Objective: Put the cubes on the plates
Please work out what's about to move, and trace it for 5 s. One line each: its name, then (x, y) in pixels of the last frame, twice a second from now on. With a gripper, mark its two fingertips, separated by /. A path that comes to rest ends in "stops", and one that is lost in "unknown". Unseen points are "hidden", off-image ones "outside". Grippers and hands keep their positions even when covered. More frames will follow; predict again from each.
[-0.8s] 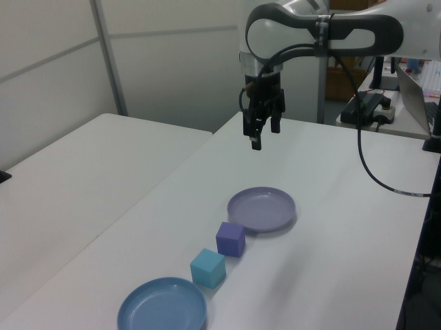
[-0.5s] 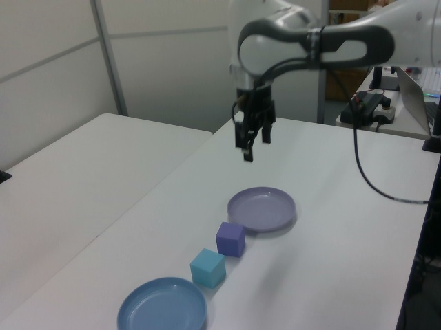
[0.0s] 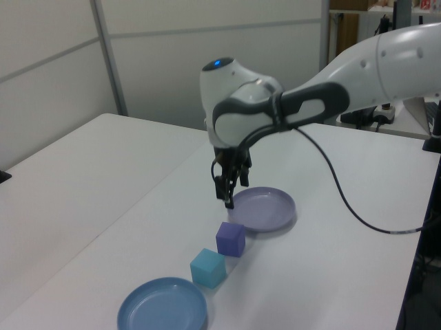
purple cube: (231, 239) (231, 239) (231, 239) (228, 239) (235, 217) (255, 192) (267, 201) (273, 207) stops
gripper: (246, 185)/(232, 205) (242, 205)/(231, 228) (240, 218)/(231, 241) (239, 231)/(230, 249) (235, 210)/(225, 224) (270, 183)/(259, 194) (272, 186)/(257, 203) (262, 173)/(245, 191) (235, 196)/(213, 215) (224, 232)/(200, 254) (223, 252)/(201, 277)

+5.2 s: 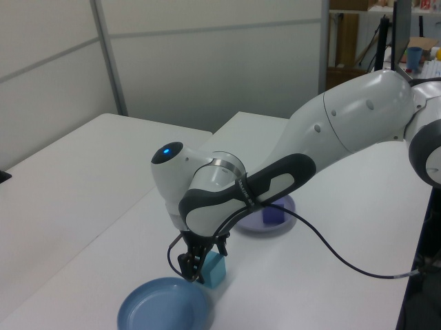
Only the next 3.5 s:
light blue cube: (208, 268) (207, 270) (201, 246) (186, 268) (178, 294) (177, 305) stops
gripper: (224, 255)/(202, 280) (220, 261)/(205, 278) (214, 239)/(199, 254) (198, 256)/(180, 273) (192, 286)/(171, 308) (195, 273)/(169, 301) (235, 199)/(212, 224) (282, 142)/(260, 160)

